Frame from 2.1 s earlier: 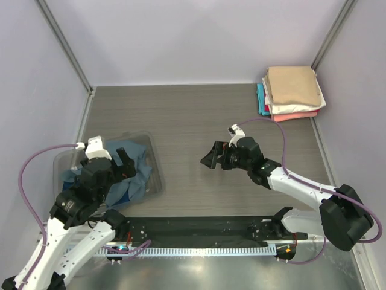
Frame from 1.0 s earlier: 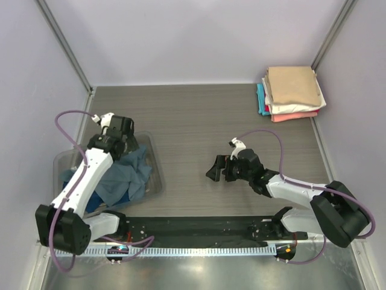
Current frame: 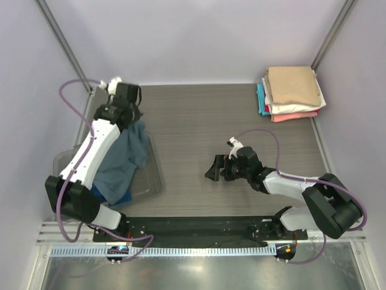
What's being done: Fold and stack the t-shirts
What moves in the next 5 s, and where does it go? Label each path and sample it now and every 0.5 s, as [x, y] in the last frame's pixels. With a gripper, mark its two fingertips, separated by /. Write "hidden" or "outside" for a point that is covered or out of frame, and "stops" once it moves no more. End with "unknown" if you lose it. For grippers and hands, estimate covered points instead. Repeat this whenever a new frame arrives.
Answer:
grey-blue t-shirt: [118, 162] [187, 121] [192, 172] [192, 172] [192, 172] [192, 172] [192, 172] [192, 172] [193, 170] [195, 161] [191, 155]
clear plastic bin: [109, 174] [109, 174] [109, 173] [108, 167] [111, 141] [115, 108] [112, 100] stops
dark blue t-shirt: [104, 188] [125, 167] [126, 167] [128, 163] [131, 141] [131, 110] [125, 103] stops
robot's left gripper: [134, 116]/[134, 116] [169, 87]/[172, 87] [149, 149]/[171, 146] [153, 166]/[162, 167] [162, 146]/[163, 146] [154, 112]/[156, 112] [136, 110]/[157, 112] [159, 194]/[180, 197] [173, 219]/[192, 222] [182, 179]/[182, 179] [156, 181]/[156, 181]
robot's right gripper: [206, 175]/[220, 173] [228, 144]/[245, 143] [222, 149]/[240, 148] [214, 164]/[232, 163] [216, 167]/[234, 166] [215, 166]/[233, 164] [211, 157]/[229, 156] [236, 143]/[254, 148] [237, 152]/[255, 157] [229, 154]/[245, 160] [213, 125]/[224, 132]

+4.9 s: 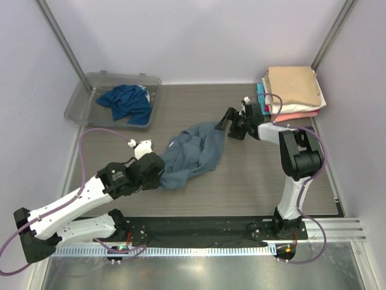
grey-blue t-shirt: [191, 155] [189, 154] [183, 144] [175, 137] [213, 168] [218, 175] [206, 161] stops
robot's left gripper: [158, 180]/[158, 180] [153, 178]/[153, 178] [125, 140]/[125, 140] [75, 106]/[75, 106] [72, 101]/[72, 101] [156, 88]/[162, 89] [139, 112]/[160, 113] [144, 160]/[162, 158] [154, 199]/[171, 199] [156, 225]/[173, 225] [168, 241]/[181, 244]
robot's right gripper: [215, 129]/[228, 135] [215, 130]/[215, 130] [233, 107]/[233, 107] [321, 106]/[321, 106] [368, 131]/[368, 131] [263, 111]/[272, 114] [261, 114]/[283, 121] [237, 136]/[255, 141] [248, 149]/[265, 157] [249, 153]/[266, 163] [250, 155]/[267, 164]

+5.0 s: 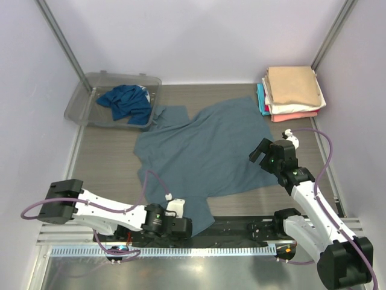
grey-blue t-shirt: [205, 160] [206, 158] [206, 157] [206, 157] [206, 155] [208, 150] [205, 147] stops
robot's left gripper: [169, 241]/[182, 244] [174, 228]/[174, 228] [160, 211]/[160, 211] [159, 210]/[159, 210] [155, 203]/[155, 203] [154, 176]/[154, 176] [147, 151]/[147, 151] [146, 143]/[146, 143] [131, 139]/[148, 133] [137, 183]/[150, 175] [140, 189]/[152, 181]
robot's right gripper: [251, 155]/[268, 165] [271, 156]/[286, 171] [274, 163]/[284, 179] [277, 175]/[277, 175] [276, 176]/[277, 176] [276, 165]/[276, 165] [272, 151]/[272, 152] [268, 142]/[269, 142] [268, 128]/[279, 140] [267, 156]/[276, 168] [270, 157]/[272, 160]

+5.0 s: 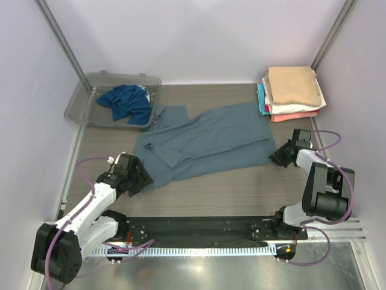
grey-blue t-shirt: [204, 144] [206, 142] [205, 149] [199, 167] [201, 168] stops
robot's left gripper: [140, 189]/[152, 181] [148, 178]/[148, 178] [137, 168]/[137, 168] [130, 197]/[132, 194] [131, 176]/[140, 171] [159, 112]/[167, 112] [160, 110]/[167, 112] [160, 114]/[167, 116] [162, 114]/[162, 114] [163, 115]/[163, 115] [161, 129]/[161, 129]
robot's right gripper: [270, 157]/[272, 159] [272, 158]/[272, 159] [284, 156]/[284, 156] [276, 175]/[277, 178] [267, 154]/[279, 170] [257, 143]/[270, 156] [254, 145]/[268, 157] [253, 146]/[267, 158] [252, 148]/[265, 160] [254, 126]/[269, 138] [258, 122]/[270, 127]

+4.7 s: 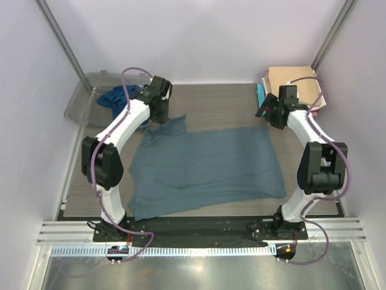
grey-blue t-shirt: [202, 169] [203, 170] [203, 170] [203, 170] [206, 173] [205, 180] [205, 182] [205, 182] [205, 182] [202, 180] [203, 176]
robot's left gripper: [162, 122]/[162, 122] [161, 129]/[161, 129] [161, 130]/[161, 130] [158, 128]/[158, 128] [149, 146]/[149, 146] [143, 159]/[143, 159] [138, 170]/[138, 170] [131, 188]/[141, 184] [149, 184]/[156, 181] [165, 177]/[170, 176] [212, 125]/[216, 124]
robot's right gripper: [257, 116]/[271, 124] [258, 125]/[269, 130] [261, 126]/[262, 127] [262, 128]/[262, 128] [269, 132]/[270, 132] [275, 144]/[276, 144] [277, 150]/[277, 150] [274, 152]/[290, 166] [237, 155]/[254, 162] [229, 167]/[245, 174] [186, 206]/[204, 204]

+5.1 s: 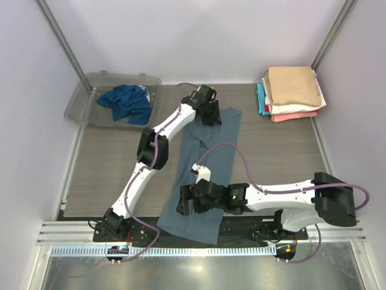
grey-blue t-shirt: [204, 175] [204, 175] [204, 175] [198, 153] [199, 141] [199, 141] [199, 141] [199, 141] [200, 143] [201, 144] [200, 127]
robot's left gripper: [214, 124]/[221, 123] [175, 95]/[189, 91] [137, 148]/[153, 147] [125, 161]/[142, 159] [127, 161]/[145, 158] [149, 186]/[163, 182] [156, 189]/[168, 184] [162, 183]/[171, 179] [173, 189]/[174, 189] [176, 189]/[176, 189] [175, 153]/[175, 153]
robot's right gripper: [178, 209]/[196, 204] [201, 162]/[222, 163] [202, 143]/[219, 143] [193, 119]/[208, 118] [189, 109]/[206, 106] [213, 126]/[231, 128] [213, 193]/[228, 195] [215, 195]/[218, 196] [220, 197]/[220, 197] [228, 193]/[229, 193] [227, 144]/[228, 144]

